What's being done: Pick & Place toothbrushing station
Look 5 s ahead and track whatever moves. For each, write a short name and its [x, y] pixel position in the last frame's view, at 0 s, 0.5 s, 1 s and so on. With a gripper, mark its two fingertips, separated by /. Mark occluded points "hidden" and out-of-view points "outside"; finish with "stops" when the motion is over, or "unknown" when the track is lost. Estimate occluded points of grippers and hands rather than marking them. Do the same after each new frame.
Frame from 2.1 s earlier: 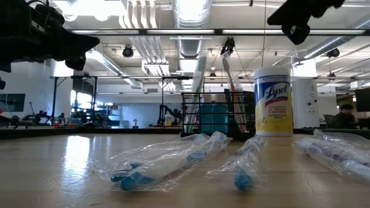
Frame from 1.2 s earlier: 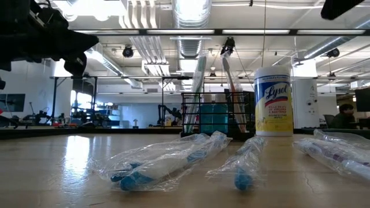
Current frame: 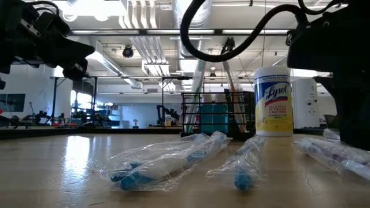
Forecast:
wrapped purple toothbrush: [354, 143] [338, 114] [322, 86] [295, 18] [277, 3] [254, 3] [243, 24] [238, 46] [237, 64] [236, 76] [236, 83]
wrapped purple and white toothbrush: [339, 158] [333, 157] [327, 157] stops
robot's left gripper: [92, 54]/[92, 54] [92, 55]/[92, 55] [91, 58]/[91, 58] [91, 59]/[91, 58] [98, 63]/[98, 63] [100, 64]/[99, 64] [99, 65]/[99, 65] stops
robot's right gripper: [342, 160]/[367, 155] [358, 162]/[363, 160] [321, 108]/[321, 108] outside outside outside [244, 3]/[244, 3] [231, 29]/[231, 29] [226, 48]/[226, 48] [231, 67]/[231, 67] [231, 81]/[231, 81]

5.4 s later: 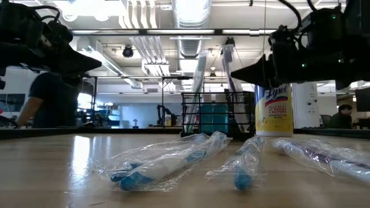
wrapped purple and white toothbrush: [326, 157] [326, 157] [326, 157] [326, 157] [326, 157] [327, 157] [330, 158] [322, 145] [303, 91] [280, 16] [289, 14]
robot's right gripper: [231, 74]/[231, 74] [235, 71]/[236, 73] [248, 47]/[247, 53] [271, 20]/[267, 32] [282, 62]/[286, 69] [275, 107]/[294, 114] [280, 148]/[306, 144] [289, 156]/[293, 154] [253, 59]/[253, 59] outside outside

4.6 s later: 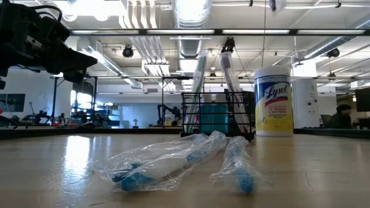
wrapped purple and white toothbrush: [276, 1] [292, 17] [303, 29] [303, 37] [299, 29] [284, 12] [253, 19] [238, 45] [235, 79] [236, 91] [239, 90]
robot's left gripper: [94, 65]/[94, 65] [95, 66]/[94, 66] [98, 68]/[97, 68] [98, 68]/[97, 68] [98, 68]/[98, 68] [99, 69]/[99, 69] [100, 70]/[100, 69] [100, 70]/[99, 70] [99, 72]/[99, 71] stops
robot's right gripper: outside outside outside [302, 11]/[302, 11] [296, 14]/[296, 14] outside outside [236, 26]/[236, 26] [232, 58]/[232, 58] [231, 73]/[232, 73] [233, 76]/[235, 76]

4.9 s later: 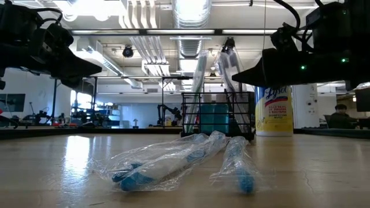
wrapped blue toothbrush: [158, 157] [158, 157] [158, 157] [158, 157] [158, 157] [158, 157] [158, 157] [159, 157] [159, 157] [153, 153] [140, 104]
wrapped blue toothbrush: [175, 162] [175, 162] [175, 162] [175, 162] [175, 162] [175, 162] [175, 162] [176, 162] [178, 163] [181, 163] [184, 162]
robot's left gripper: [99, 74]/[99, 74] [99, 75]/[98, 74] [99, 74]/[98, 74] [99, 75]/[99, 75] [98, 78]/[97, 78] [103, 61]/[103, 61] [132, 42]/[131, 39] [175, 108]/[181, 99] [191, 147]/[200, 144] [194, 149]/[199, 149] [192, 109]/[192, 109]
robot's right gripper: [233, 76]/[234, 77] [235, 65]/[239, 67] [267, 25]/[266, 27] [272, 39]/[272, 39] [282, 46]/[282, 46] [282, 50]/[282, 50] [282, 45]/[282, 45] stops

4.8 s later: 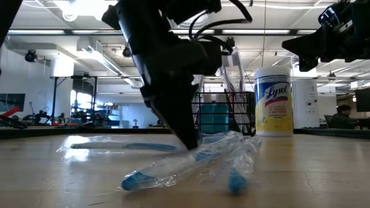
wrapped blue toothbrush: [142, 146] [138, 42] [107, 41] [90, 33] [130, 8] [169, 29] [200, 52] [198, 78] [197, 91] stops
robot's left gripper: [193, 146]/[193, 146] [169, 18]/[169, 18] [100, 8]/[100, 8] [95, 8]/[95, 8] outside outside [205, 32]/[205, 32] [205, 55]/[205, 55] [207, 70]/[207, 70] [202, 73]/[202, 70] [187, 51]/[186, 44]

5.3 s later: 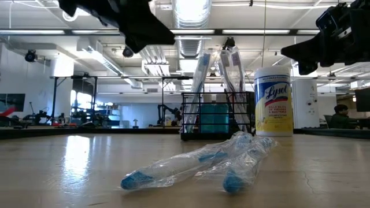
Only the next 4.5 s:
wrapped blue toothbrush: [186, 162] [186, 162] [186, 162] [188, 162] [190, 163] [183, 162] [163, 143] [139, 101] [115, 59] [101, 34]
robot's left gripper: [174, 39]/[174, 34] [192, 53]/[192, 52] [222, 105]/[233, 99] [215, 137]/[230, 137] [216, 141]/[231, 141] [212, 150]/[227, 153] [182, 158]/[180, 163] [177, 153]/[176, 153] [167, 16]/[167, 16] [88, 7]/[88, 7]

